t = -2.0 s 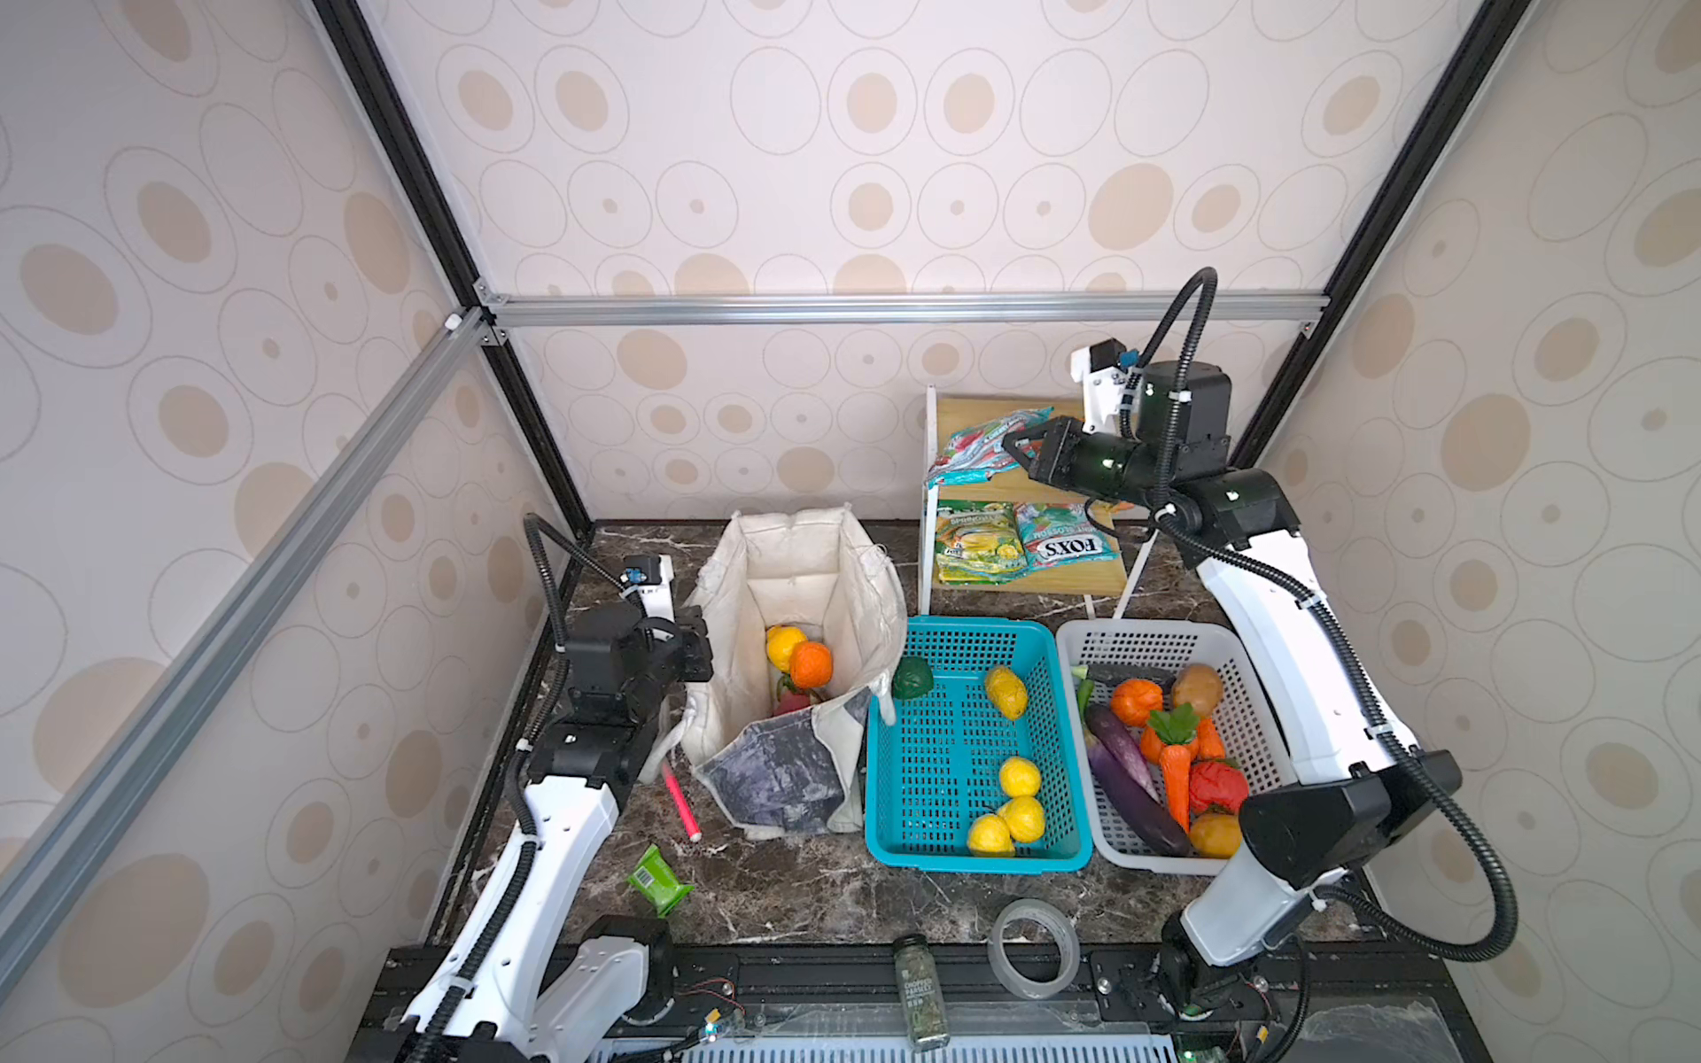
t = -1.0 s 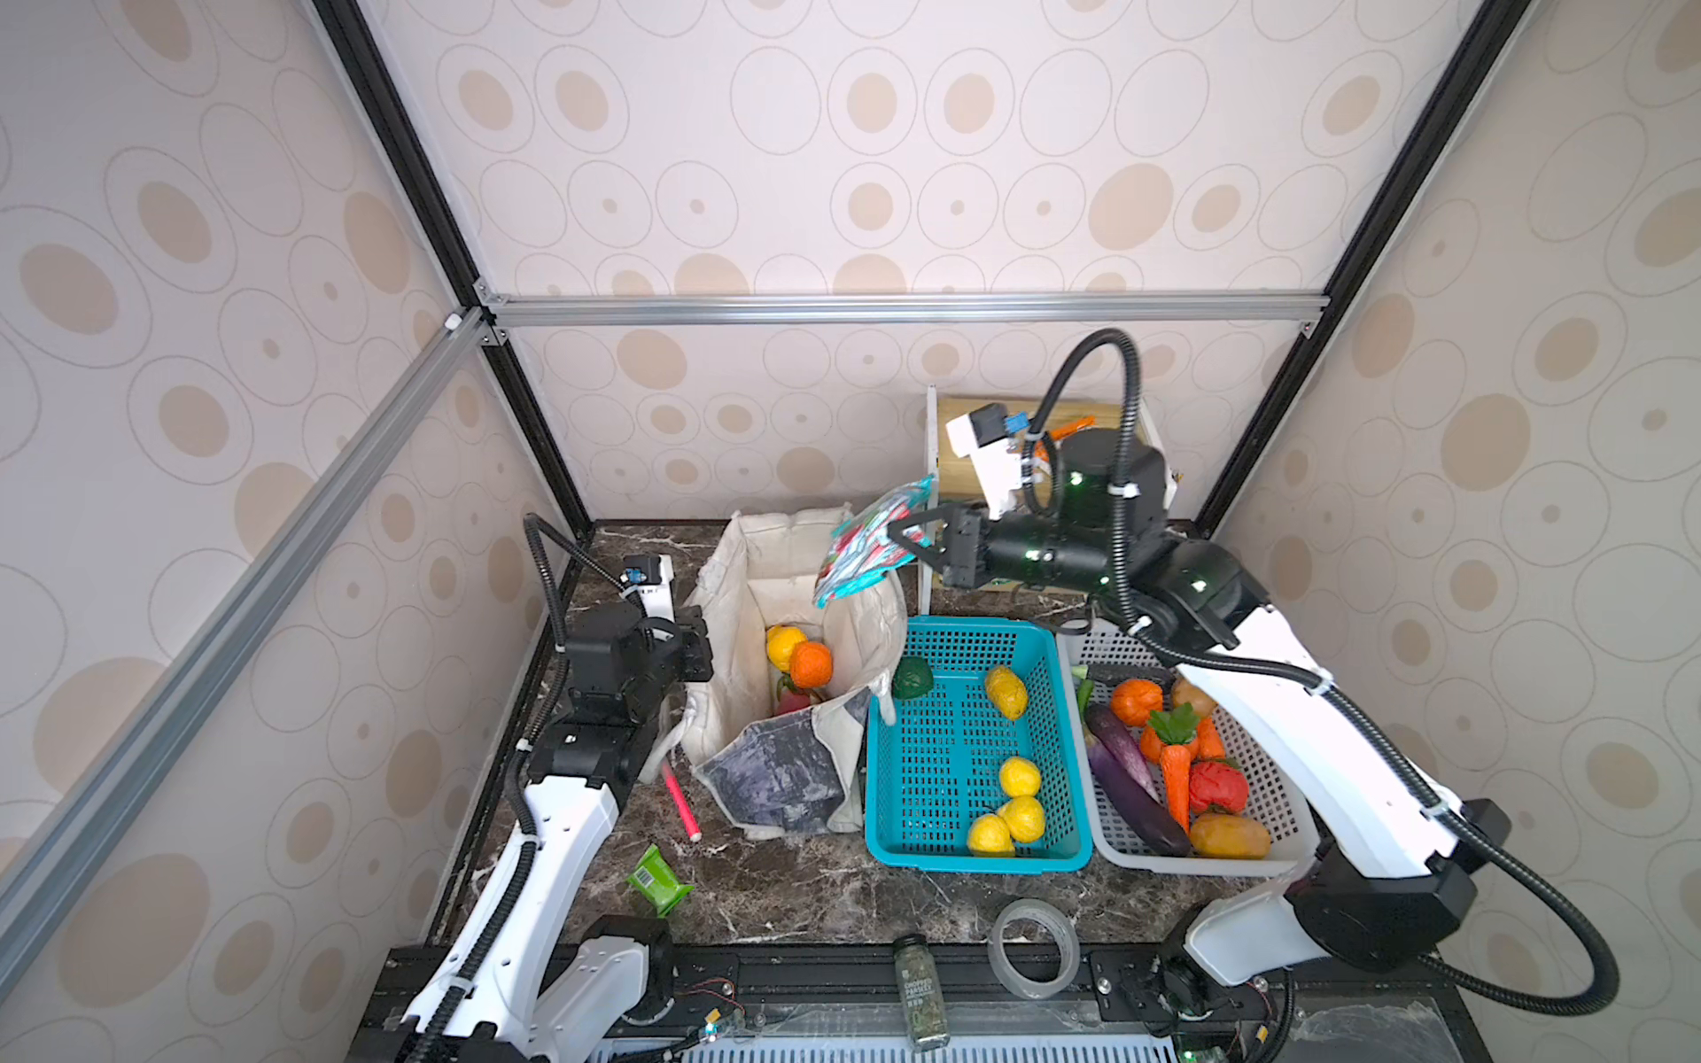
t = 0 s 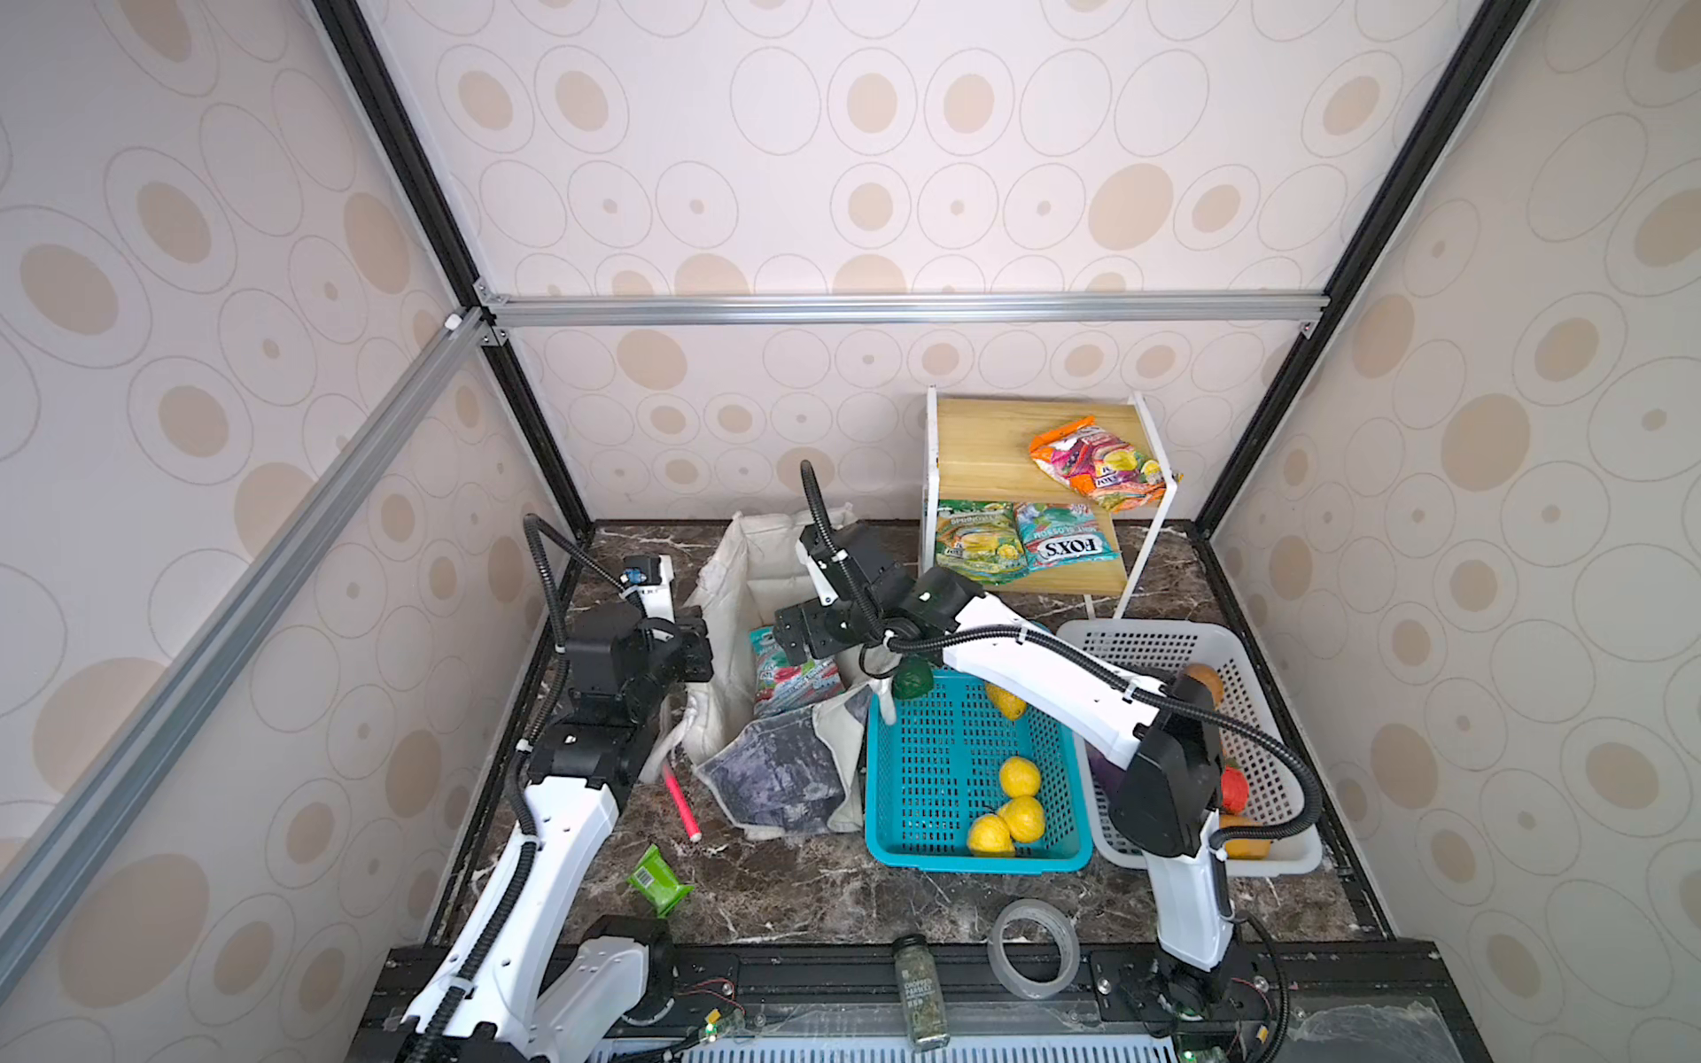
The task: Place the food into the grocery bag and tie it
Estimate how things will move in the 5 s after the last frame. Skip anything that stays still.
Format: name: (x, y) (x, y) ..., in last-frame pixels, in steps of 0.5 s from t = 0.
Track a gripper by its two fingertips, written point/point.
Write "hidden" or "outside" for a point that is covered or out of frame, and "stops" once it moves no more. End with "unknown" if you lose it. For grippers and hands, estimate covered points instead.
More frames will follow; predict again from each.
orange candy packet: (1098, 465) (1098, 465) (1096, 461) (1092, 457) (1089, 456) (1086, 452) (1083, 453) (1080, 454) (1073, 455) (1062, 456) (1052, 457)
robot's right gripper: (770, 631)/(830, 608) (965, 470)/(1040, 454) (1057, 489)/(1134, 485) (1020, 489)/(1084, 491) (1024, 474)/(1089, 474) (1046, 479)/(1110, 483) (1001, 458)/(1054, 466) (1103, 459)/(1155, 476) (1091, 484)/(1118, 495) (1089, 488)/(1091, 490) (1072, 484)/(1088, 493)

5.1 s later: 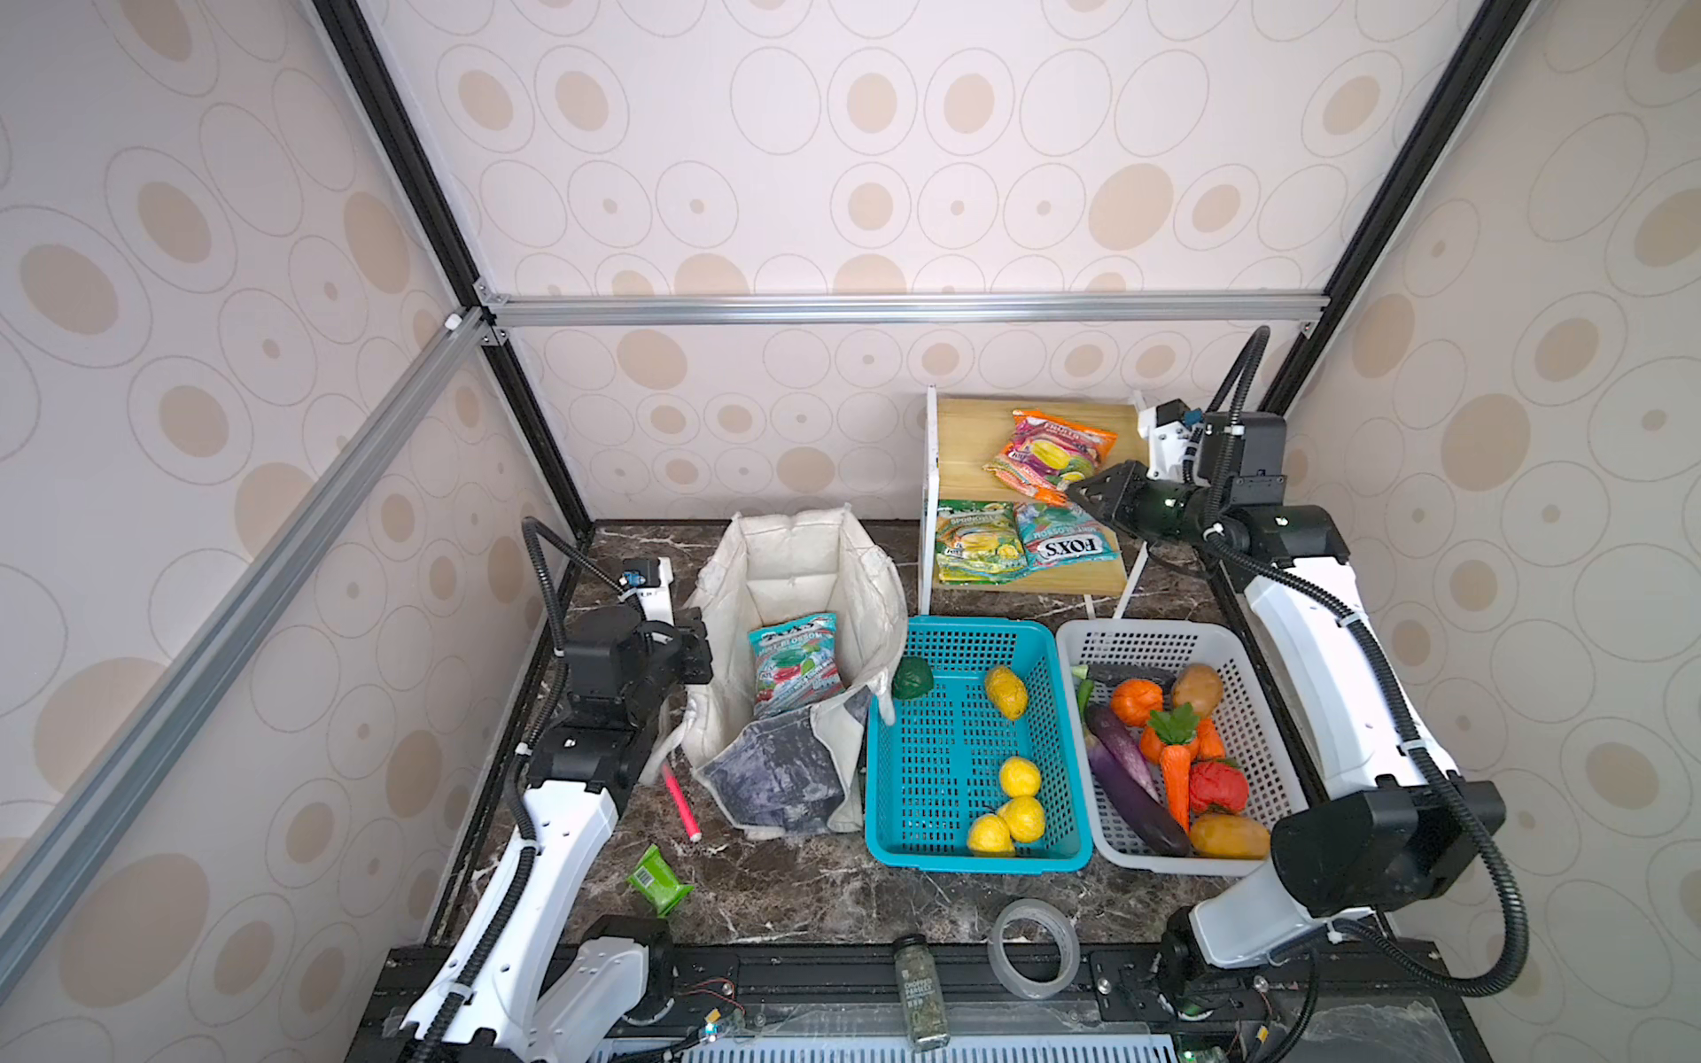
orange candy packet: (1050, 457) (1027, 479) (897, 563) (812, 640) (798, 694) (789, 694) stops
robot's right gripper: (1074, 487)/(1081, 491) (1064, 478)/(1064, 478) (950, 534)/(951, 534) (784, 617)/(784, 617) (806, 682)/(833, 670) (856, 629)/(912, 615) (845, 625)/(845, 625) (846, 644)/(904, 634) (1042, 637)/(1119, 641) (1109, 726)/(1159, 742) (1128, 711)/(1179, 731)

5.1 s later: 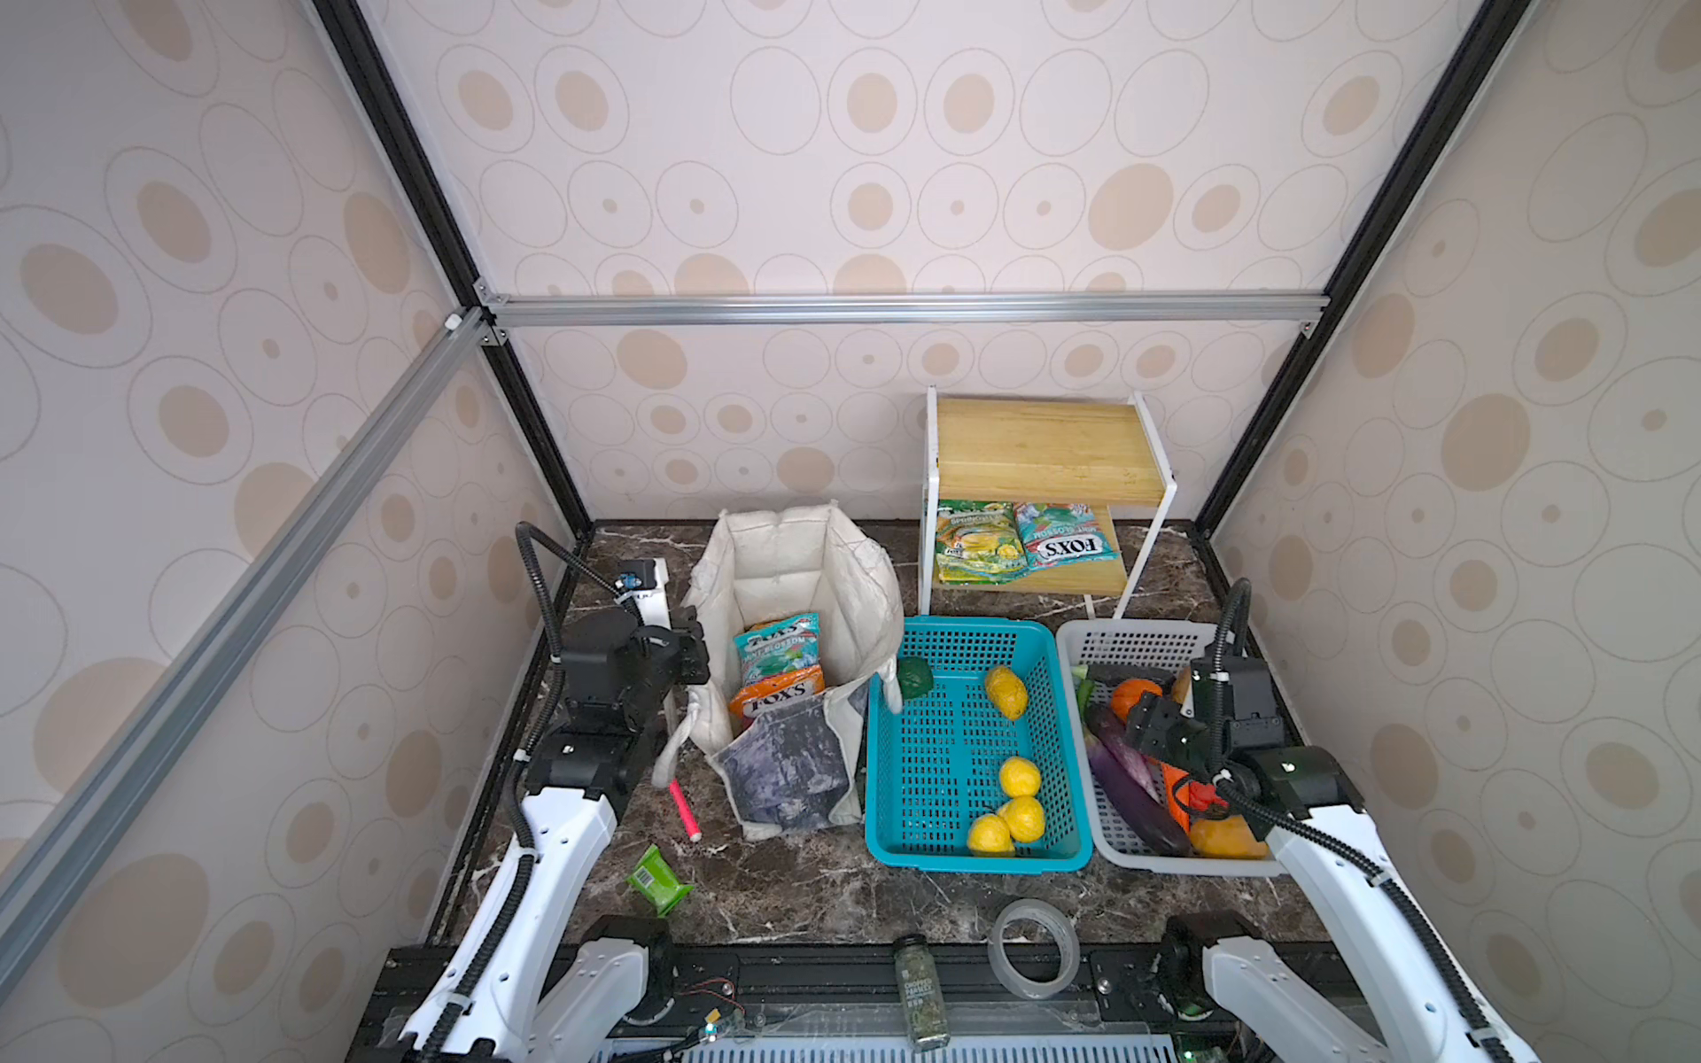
carrot with green leaves: (1175, 768) (1177, 770) (1176, 766) (1163, 722) (1088, 638) (861, 561) (806, 621) (782, 649) (775, 656) stops
robot's right gripper: (1134, 714)/(1186, 736) (1155, 745)/(1200, 763) (1167, 745)/(1191, 755) (1169, 687)/(1190, 696) (1087, 611)/(1107, 614) (847, 541)/(864, 539) (767, 599)/(784, 597) (752, 632)/(795, 621) (829, 572)/(901, 554) (1081, 688)/(1155, 697) (1077, 741)/(1131, 760)

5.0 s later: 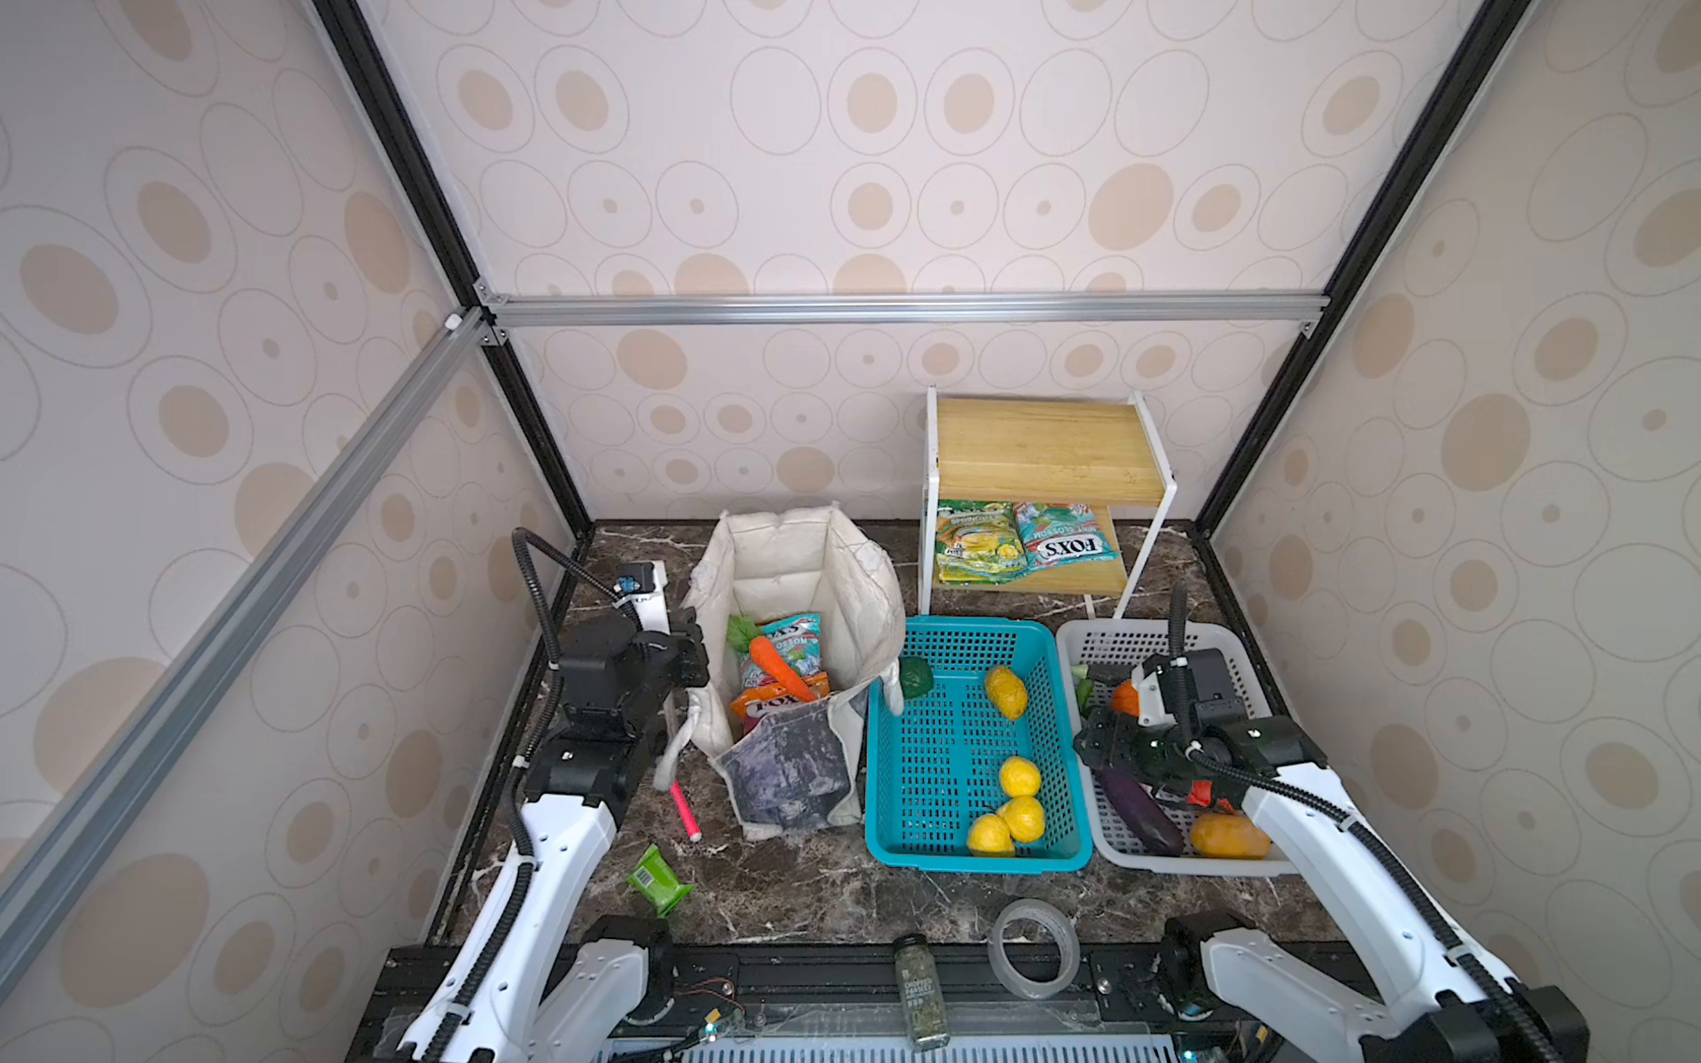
robot's right gripper: (1076, 742)/(1130, 761) (1077, 738)/(1116, 752) (1080, 726)/(1116, 740) (1109, 726)/(1140, 739) (1090, 744)/(1116, 757) (1096, 754)/(1126, 768) (1090, 762)/(1126, 778) (1087, 758)/(1122, 774) (1094, 745)/(1128, 760) (1107, 736)/(1160, 751) (1108, 673)/(1159, 667)

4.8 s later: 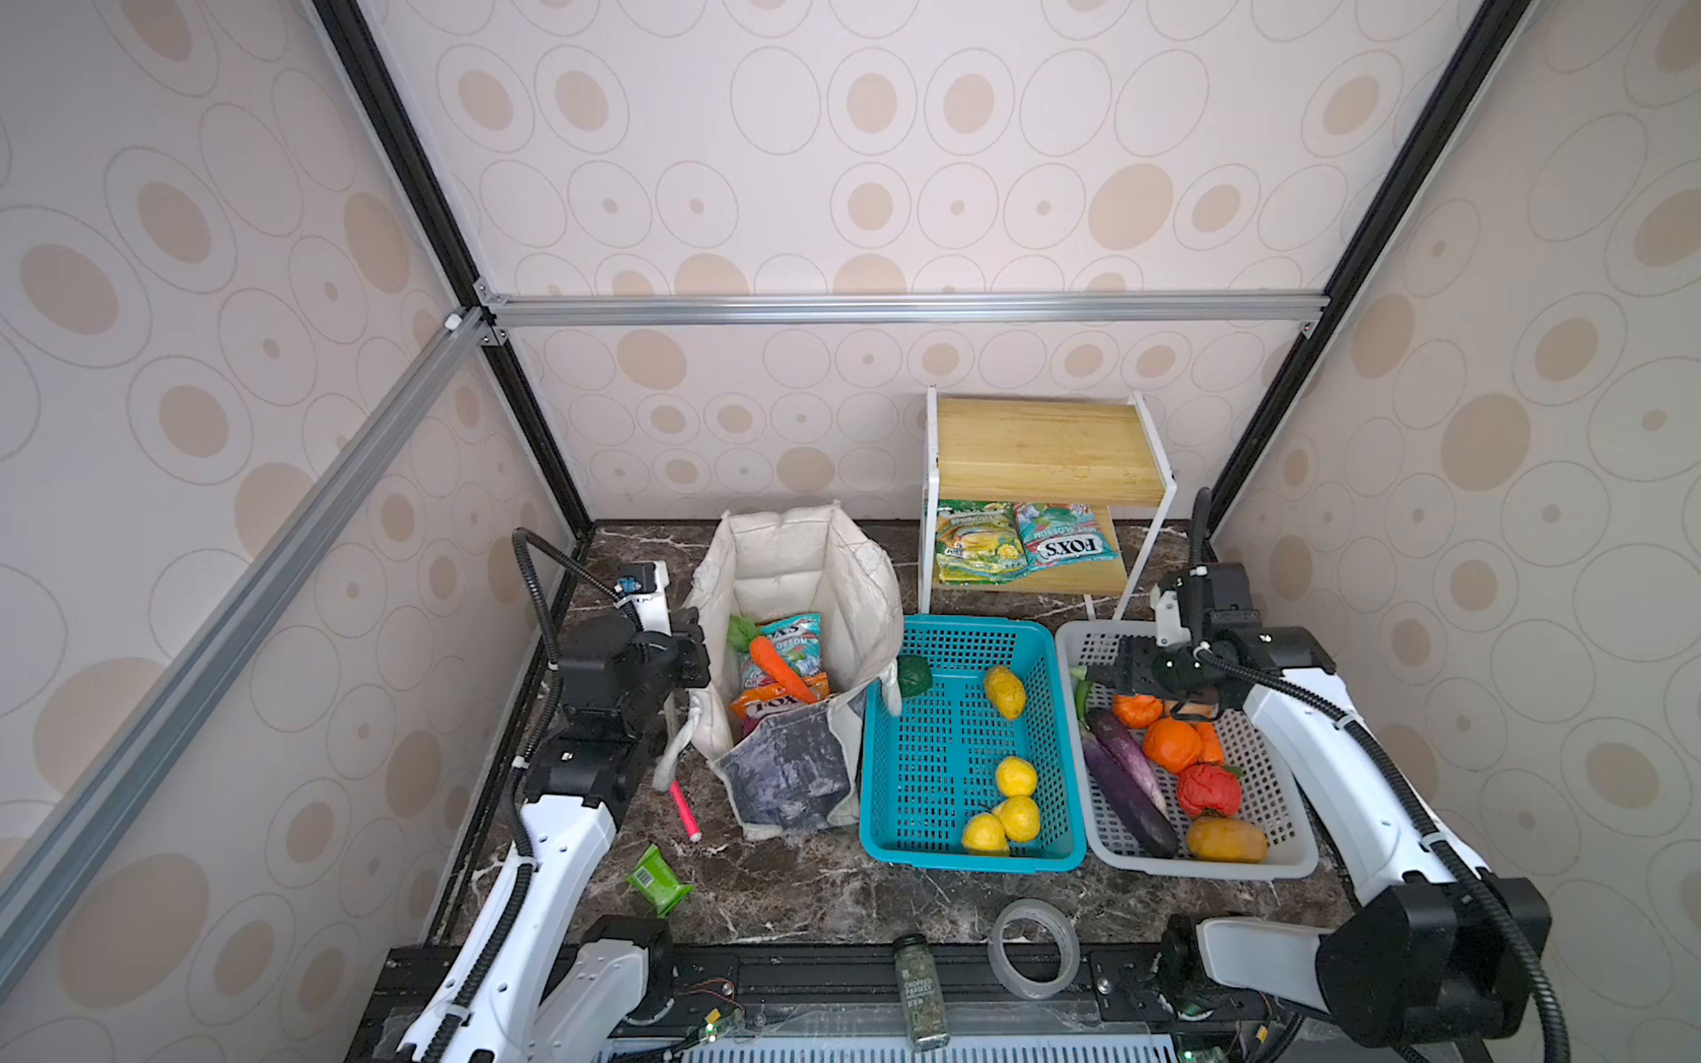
dark purple eggplant: (1124, 800) (1124, 800) (1124, 800) (1124, 797) (1124, 792) (1124, 774) (1096, 722) (1031, 638) (905, 632) (796, 643) (794, 647)
robot's right gripper: (1115, 670)/(1163, 676) (1112, 681)/(1184, 664) (1107, 753)/(1147, 733) (1098, 774)/(1126, 757) (1090, 779)/(1117, 762) (1089, 767)/(1107, 755) (1102, 716)/(1122, 706) (1039, 618)/(1059, 608) (791, 559)/(808, 545) (768, 634)/(789, 622) (766, 616)/(826, 585)

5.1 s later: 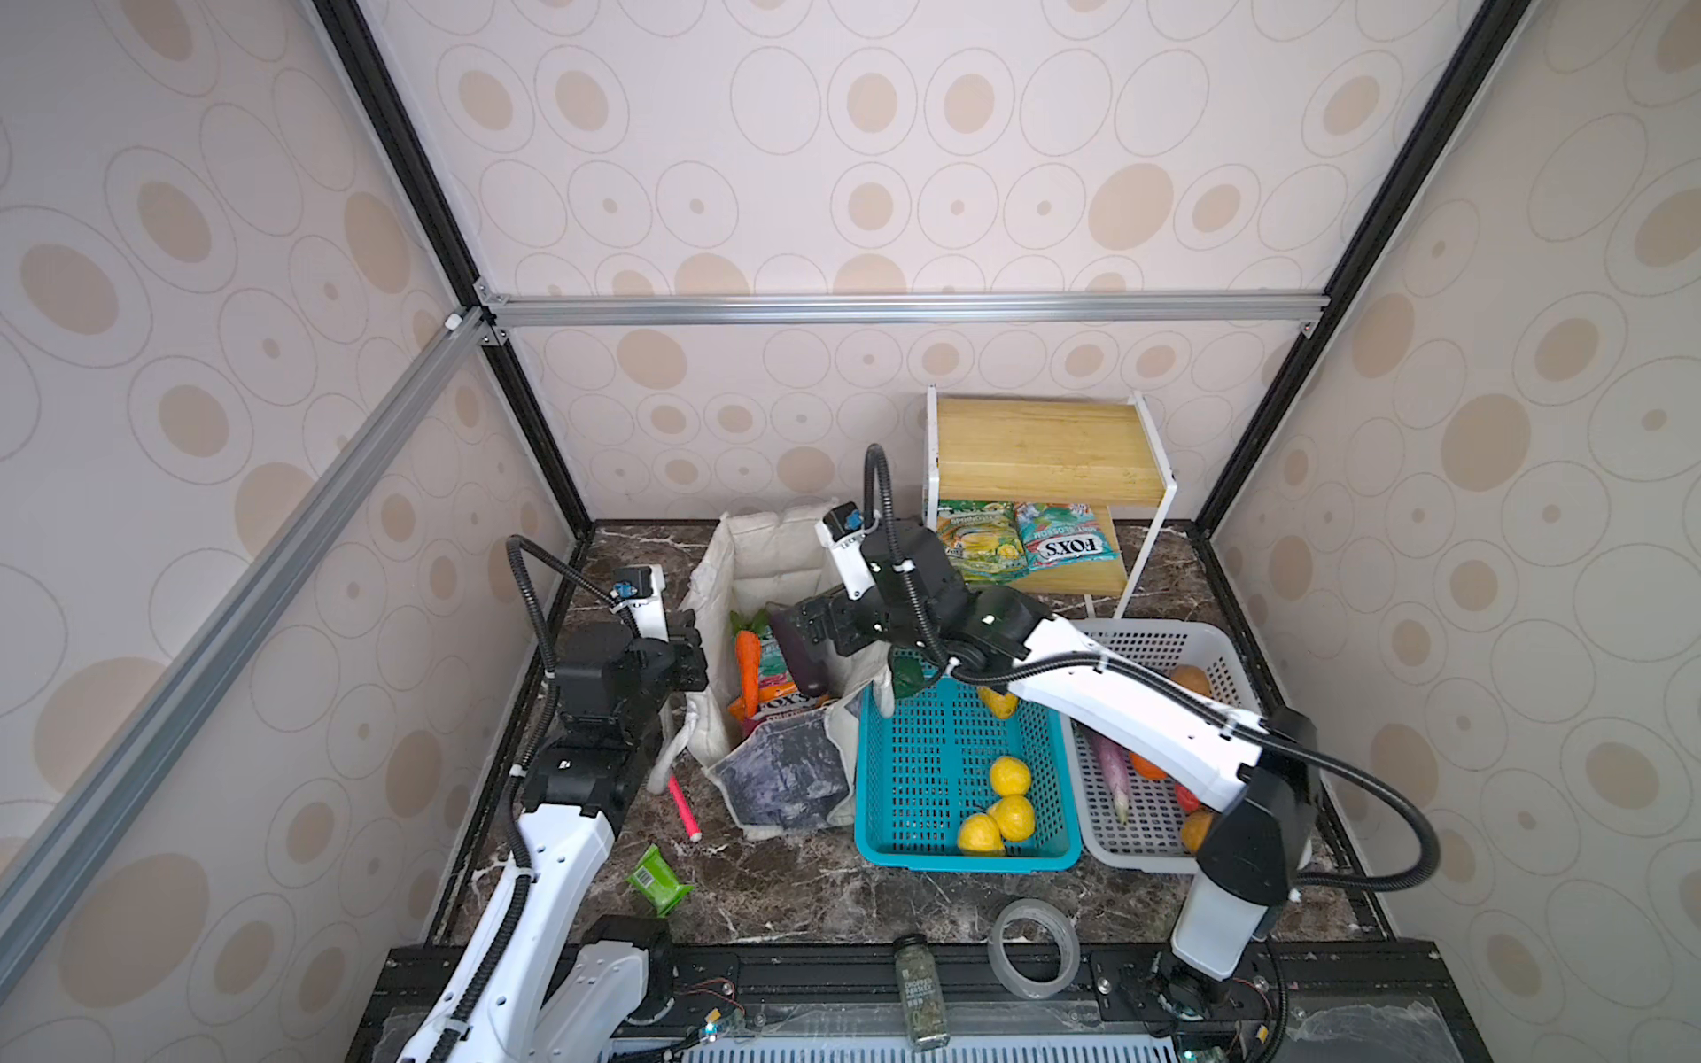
teal candy packet: (779, 662) (781, 656) (773, 627) (776, 643) (776, 643) (773, 640) (773, 640) (773, 640) (772, 642) (763, 645) (755, 643)
orange candy packet: (776, 704) (776, 699) (771, 683) (765, 683) (765, 683) (765, 680) (765, 680) (765, 681) (764, 683) stops
carrot with green leaves: (747, 670) (747, 664) (739, 630) (731, 643) (731, 643) (731, 640) (731, 640) (731, 640) (729, 638) (718, 639) (710, 635)
dark purple eggplant: (792, 648) (781, 654) (789, 622) (771, 638) (771, 638) (771, 635) (771, 635) (771, 635) (767, 636) (746, 639) (723, 646)
cream canvas grocery bag: (784, 667) (784, 667) (763, 630) (765, 648) (765, 648) (763, 651) (763, 651) (765, 651) (769, 648) (747, 648) (736, 648)
robot's left gripper: (688, 614)/(690, 614) (688, 613)/(689, 613) (693, 571)/(695, 571) (678, 561)/(715, 552) (583, 630)/(611, 600) (648, 688)/(667, 662) (672, 688)/(684, 664) (684, 682)/(694, 660) (630, 611)/(632, 609) (555, 610)/(557, 608) (533, 620)/(535, 617)
robot's right gripper: (785, 610)/(846, 579) (849, 609)/(883, 606) (812, 592)/(812, 592) (825, 602)/(825, 602) (830, 605)/(830, 605) (833, 612)/(833, 611) (833, 616)/(834, 615) (833, 615)/(834, 615) (820, 616)/(851, 610) (880, 595)/(929, 593) (839, 647)/(865, 649)

